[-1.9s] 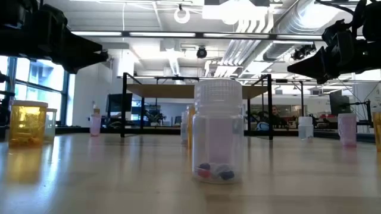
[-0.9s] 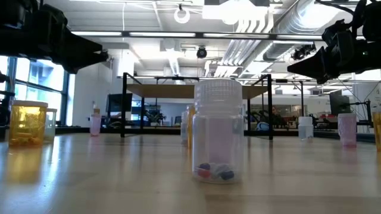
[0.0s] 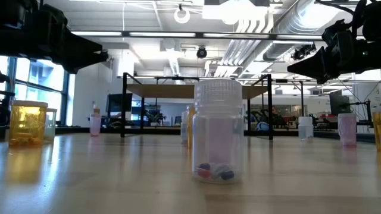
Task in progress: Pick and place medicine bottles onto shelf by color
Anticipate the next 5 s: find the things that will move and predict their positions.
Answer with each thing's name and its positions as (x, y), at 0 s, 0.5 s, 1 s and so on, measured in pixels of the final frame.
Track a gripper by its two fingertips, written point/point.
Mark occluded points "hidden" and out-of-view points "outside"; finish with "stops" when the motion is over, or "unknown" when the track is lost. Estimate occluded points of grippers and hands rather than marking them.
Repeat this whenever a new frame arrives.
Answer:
robot's left gripper: (106, 58)/(102, 48) (106, 58)/(102, 48) (106, 55)/(103, 45) (106, 56)/(104, 47) (106, 59)/(104, 48) (106, 48)/(101, 36) (109, 27)/(107, 12) (97, 54)/(98, 40) (74, 81)/(83, 70) (53, 93)/(67, 86) (44, 106)/(59, 105)

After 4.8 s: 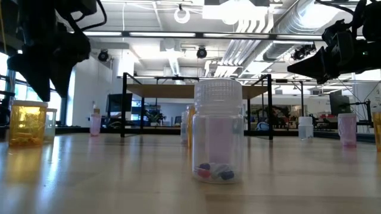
pale green medicine bottle: (48, 126) (48, 126) (48, 126) (48, 126) (73, 108) (132, 60) (140, 48) (144, 56) (150, 71) (150, 79) (150, 80)
robot's left gripper: (46, 101)/(62, 97) (40, 113)/(56, 115) (44, 117)/(55, 118) (46, 117)/(52, 118) (75, 101)/(80, 100) (129, 59)/(134, 56) (142, 40)/(146, 37) (141, 54)/(146, 52) (148, 71)/(153, 70) (146, 80)/(151, 80) (147, 80)/(153, 80)

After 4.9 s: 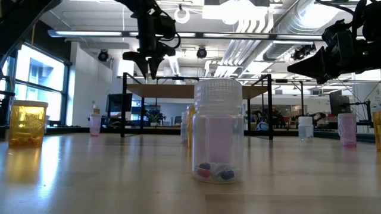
robot's left gripper: (146, 80)/(152, 80) (148, 80)/(154, 80) (150, 81)/(158, 79) (148, 81)/(157, 79) (157, 60)/(165, 56) (171, 55)/(177, 51) (179, 47)/(184, 42) (170, 61)/(173, 54) (153, 66)/(153, 58) (142, 72)/(143, 64) (144, 71)/(143, 64)

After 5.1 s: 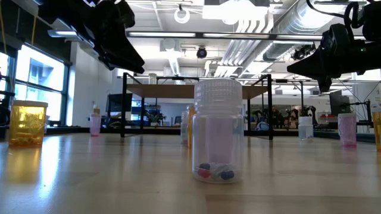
robot's left gripper: (144, 71)/(144, 65) (144, 72)/(144, 65) (146, 70)/(146, 63) (146, 70)/(146, 63) (146, 70)/(146, 63) (146, 70)/(146, 63) (147, 69)/(147, 62) (149, 65)/(150, 58) stops
robot's right gripper: (287, 71)/(287, 71) (288, 54)/(287, 61) (281, 33)/(279, 44) (267, 37)/(265, 47) (255, 28)/(253, 39) (243, 37)/(241, 48) (236, 21)/(234, 32) (236, 55)/(233, 65) (236, 58)/(231, 67) (223, 49)/(220, 58) (217, 35)/(213, 45)

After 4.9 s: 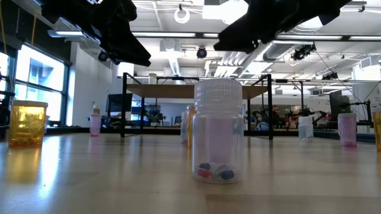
amber medicine bottle: (198, 127) (198, 127) (198, 127) (198, 127) (198, 127) (198, 127) (198, 127) (199, 93) (201, 58) (218, 37) (233, 62)
robot's right gripper: (218, 38)/(214, 48) (218, 34)/(213, 44) (225, 25)/(212, 37) (208, 17)/(200, 31) (204, 78)/(198, 85) (201, 103)/(196, 106) (202, 114)/(197, 115) (203, 114)/(199, 114) (201, 51)/(200, 56) (216, 24)/(221, 26) (228, 61)/(235, 63)

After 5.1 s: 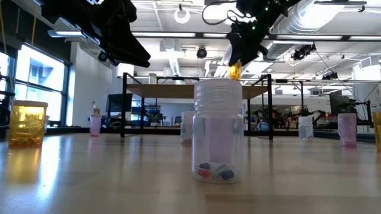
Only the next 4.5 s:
robot's left gripper: (149, 65)/(150, 58) (149, 65)/(150, 58) (149, 65)/(150, 58) (149, 65)/(150, 58) (149, 66)/(150, 59) (150, 68)/(151, 62) (166, 86)/(168, 82) (175, 104)/(180, 102) (184, 104)/(189, 101) (192, 116)/(199, 115)
robot's right gripper: (230, 67)/(237, 68) (231, 77)/(238, 78) (231, 78)/(239, 78) (233, 67)/(240, 67) (240, 44)/(246, 47) (251, 40)/(256, 46) (248, 55)/(253, 62) (247, 62)/(252, 69) stops

